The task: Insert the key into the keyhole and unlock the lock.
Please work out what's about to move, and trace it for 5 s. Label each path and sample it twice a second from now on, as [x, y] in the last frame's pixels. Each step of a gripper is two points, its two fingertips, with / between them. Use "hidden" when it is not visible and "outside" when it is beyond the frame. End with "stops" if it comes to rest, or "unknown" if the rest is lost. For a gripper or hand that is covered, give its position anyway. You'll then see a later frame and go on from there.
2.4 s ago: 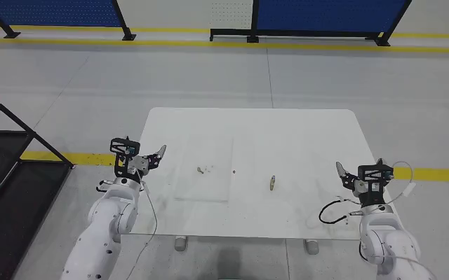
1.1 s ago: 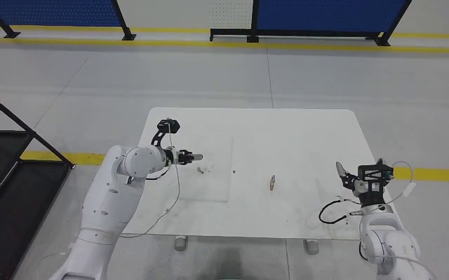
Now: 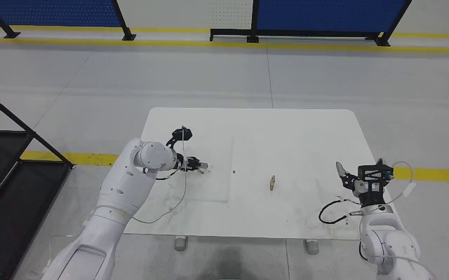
small silver key: [200, 170] [200, 170] [200, 170] [200, 170] [200, 170] [201, 169] [195, 169] [188, 168] [180, 167] stops
robot's left gripper: [188, 164]/[210, 166] [196, 168]/[205, 169] [197, 170]/[205, 171] [198, 170]/[204, 170] [200, 170]/[203, 170] [201, 169]/[201, 169] [206, 166]/[206, 166] [194, 172]/[194, 172] [179, 167]/[179, 166] stops
robot's right gripper: [332, 164]/[380, 161] [332, 164]/[380, 161] [332, 164]/[380, 161] [332, 164]/[380, 161] [332, 164]/[380, 161] [332, 164]/[380, 161] [332, 164]/[380, 161] [332, 164]/[380, 161] [332, 164]/[380, 161] [330, 165]/[378, 161] [294, 176]/[333, 161]

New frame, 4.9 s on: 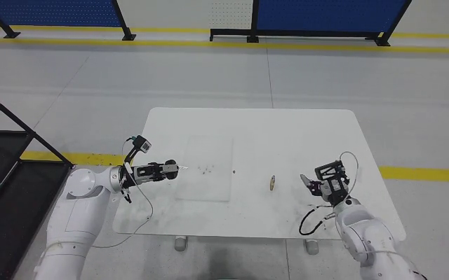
robot's right gripper: [297, 178]/[337, 164] [275, 176]/[311, 157] [262, 185]/[296, 169] [258, 188]/[292, 172] [257, 189]/[291, 172] [255, 191]/[291, 180] [253, 187]/[288, 179] [251, 189]/[285, 182] [259, 187]/[278, 184] [263, 185]/[277, 184] [269, 184]/[270, 184]

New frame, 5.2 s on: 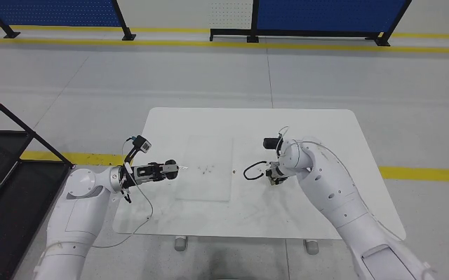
small silver key: [180, 167] [180, 167] [180, 167] [180, 167] [180, 167] [183, 168] [196, 171] [212, 175] [226, 175] [238, 172] [240, 172]
brass padlock: [272, 178] [270, 175] [267, 172] [265, 170] [264, 168] stops
robot's left gripper: [179, 167]/[179, 166] [179, 167]/[179, 166] [179, 167]/[179, 166] [179, 167]/[179, 166] [179, 167]/[179, 166] [179, 167]/[179, 166] [187, 170]/[187, 170] [213, 179]/[213, 179] [227, 171]/[227, 171] [236, 171]/[236, 171] [239, 171]/[239, 171]
robot's right gripper: [270, 179]/[271, 179] [269, 178]/[269, 179] [261, 171]/[261, 171] [261, 170]/[260, 171] [260, 170]/[260, 170] [258, 167]/[257, 167] stops

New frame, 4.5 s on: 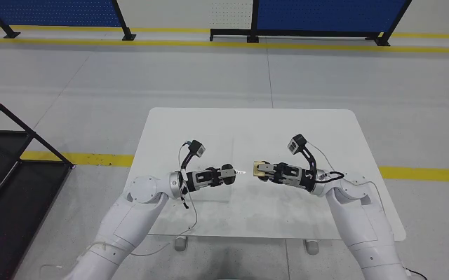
small silver key: [238, 172] [240, 172] [243, 169] [245, 169] [246, 169] [247, 168] [244, 169] [237, 170] [230, 171] [226, 170] [224, 167]
robot's left gripper: [236, 171]/[236, 171] [239, 171]/[239, 171] [242, 169]/[242, 168] [243, 169]/[243, 169] [244, 168]/[244, 168] [245, 168]/[245, 168] [243, 166]/[243, 166] [236, 166]/[236, 166] [226, 168]/[226, 168] stops

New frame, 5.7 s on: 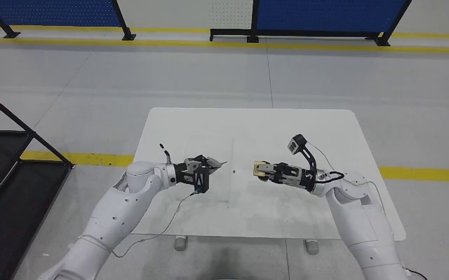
small silver key: [222, 164] [225, 162] [226, 163] [229, 166] [231, 167] [232, 168] [233, 173] [233, 181] [234, 182] stops
brass padlock: [262, 169] [262, 169] [262, 169] [262, 169] [262, 169] [262, 169] [260, 172] [256, 177] stops
robot's left gripper: [222, 164]/[222, 165] [225, 162]/[225, 163] [226, 163]/[226, 163] [228, 168]/[228, 168] [229, 170]/[229, 171] [231, 167]/[231, 167] [231, 172]/[231, 172] [231, 181]/[231, 181] [232, 184]/[232, 184] [234, 182]/[233, 182] [236, 182]/[236, 182]
robot's right gripper: [257, 168]/[257, 168] [257, 168]/[257, 168] [257, 168]/[257, 168] [257, 168]/[257, 168] [257, 168]/[257, 168] [257, 168]/[257, 168] [254, 171]/[254, 171] [251, 177]/[251, 178] stops

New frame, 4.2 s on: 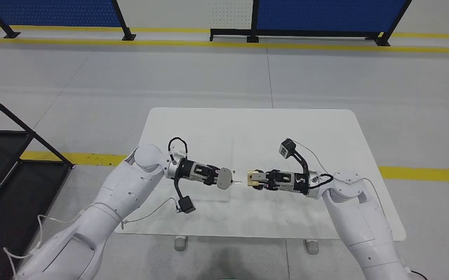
small silver key: [235, 182] [237, 181] [238, 181] [239, 180] [240, 180] [241, 179] [241, 178] [240, 176] [240, 173] stops
brass padlock: [255, 178] [255, 178] [255, 178] [255, 178] [255, 178] [255, 178] [255, 178] [255, 178] [255, 178] [256, 174] [256, 169]
robot's left gripper: [233, 182]/[233, 182] [235, 182]/[235, 182] [236, 182]/[236, 182] [237, 181]/[237, 181] [238, 180]/[238, 180] [239, 180]/[239, 180] [239, 178]/[238, 178] [238, 177]/[238, 177] [238, 173]/[238, 173] [236, 173]/[236, 173] [236, 169]/[236, 169]
robot's right gripper: [250, 178]/[250, 178] [250, 178]/[250, 178] [250, 178]/[250, 178] [250, 178]/[250, 178] [250, 178]/[250, 178] [250, 178]/[250, 178] [250, 178]/[250, 178] [250, 178]/[250, 178] [250, 178]/[250, 178] [251, 173]/[251, 173] [251, 168]/[251, 169]

